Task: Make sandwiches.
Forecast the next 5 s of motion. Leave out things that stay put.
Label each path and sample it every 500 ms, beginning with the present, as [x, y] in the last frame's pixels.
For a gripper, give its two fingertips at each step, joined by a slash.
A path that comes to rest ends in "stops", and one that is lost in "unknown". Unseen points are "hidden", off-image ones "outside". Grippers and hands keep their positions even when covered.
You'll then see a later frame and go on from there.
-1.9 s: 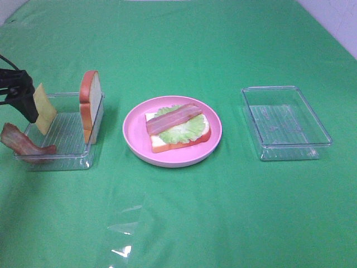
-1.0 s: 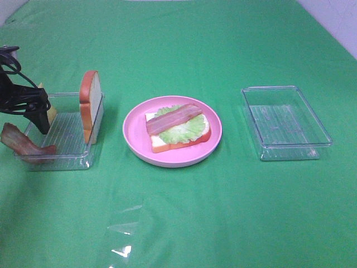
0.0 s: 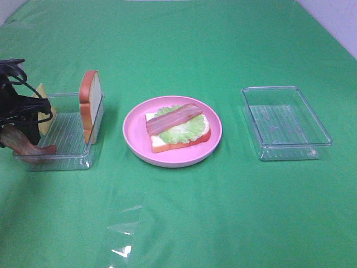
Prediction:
bacon strip: [26, 144] [27, 146] [28, 146] [28, 135] [25, 97] [39, 67] [85, 26] [128, 63] [171, 100] [181, 121] [170, 123]
black robot gripper: [2, 147]/[36, 145] [12, 145]/[24, 146] [13, 144]/[20, 146] [12, 130]/[18, 132] [11, 87]/[17, 90] [26, 58]/[33, 60] [71, 17]/[78, 20] [117, 56]/[124, 58] [163, 95]/[170, 97] [171, 116]/[177, 119] [146, 117]/[178, 122]

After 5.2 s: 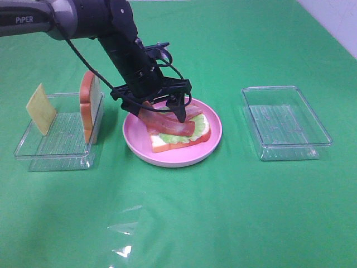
yellow cheese slice: [41, 109] [41, 109] [41, 109] [41, 109] [41, 109] [41, 109] [41, 109] [41, 109] [41, 109] [39, 92] [35, 64]
black robot gripper: [136, 115]/[182, 122] outside outside [0, 2]/[53, 2] [0, 14]/[35, 12] [0, 48]/[38, 45] [4, 91]/[56, 87] [9, 108]/[61, 103] [16, 107]/[51, 105] [21, 89]/[40, 88] [21, 60]/[34, 60]

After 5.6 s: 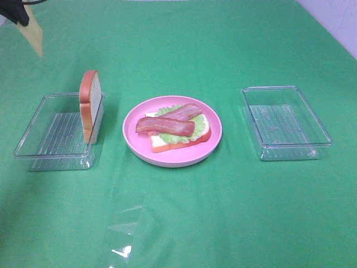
yellow cheese slice: [31, 30] [56, 19] [130, 8] [179, 37] [190, 87] [182, 117] [173, 123] [171, 125] stops
black robot gripper: [21, 25]/[26, 26] [45, 13]/[50, 14] [119, 2]/[124, 2] [173, 34]/[178, 35] [187, 86]/[191, 87] [172, 115]/[176, 117] [150, 117]/[181, 117] [148, 76]/[198, 72] [89, 40]/[143, 37] [61, 35]/[113, 31] [67, 63]/[111, 60]

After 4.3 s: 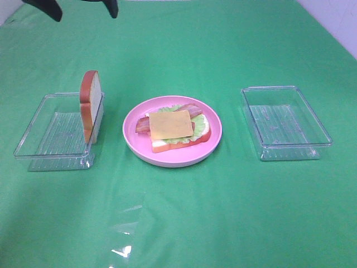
white bread slice: [91, 107] [91, 107] [91, 107] [91, 107] [89, 105] [84, 79] [84, 51] [128, 63] [185, 90] [182, 103] [174, 107]
black robot gripper: [58, 21]/[114, 18] [64, 50]/[112, 47] [71, 78]/[110, 76] [77, 105]/[107, 103] [79, 100]/[98, 99] [73, 72]/[92, 73] [73, 41]/[92, 42] [117, 54]/[135, 53] [173, 82]/[191, 79] [170, 96]/[187, 94] [161, 101]/[179, 99]

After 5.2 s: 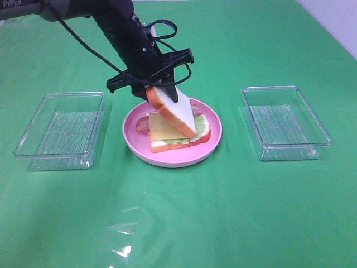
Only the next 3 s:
white bread slice: [171, 109] [166, 113] [161, 116] [156, 119] stops
black robot gripper: [158, 104]/[176, 102] [131, 86]/[162, 87] [105, 67]/[147, 71] [72, 50]/[127, 57] [4, 51]/[67, 58] outside outside

